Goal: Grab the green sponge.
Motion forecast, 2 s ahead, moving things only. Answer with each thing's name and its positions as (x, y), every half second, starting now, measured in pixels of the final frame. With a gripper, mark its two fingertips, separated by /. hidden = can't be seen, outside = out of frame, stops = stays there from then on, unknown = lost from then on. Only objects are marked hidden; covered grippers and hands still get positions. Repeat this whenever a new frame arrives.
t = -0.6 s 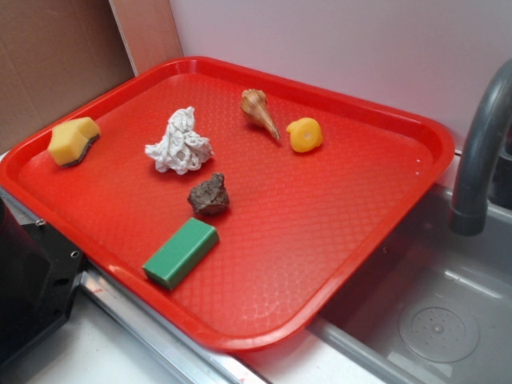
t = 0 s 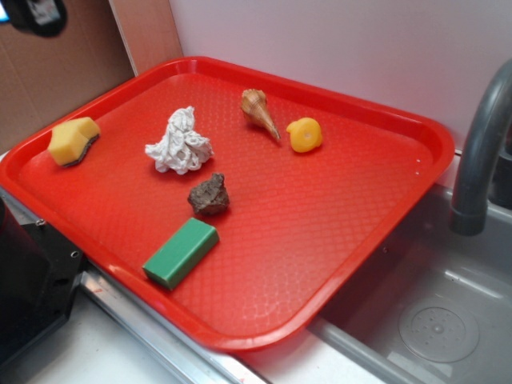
robot's right gripper: outside/(45, 26) (35, 79)/(91, 66) (44, 114)/(98, 108) (21, 127)/(75, 124) (67, 143)/(113, 145)

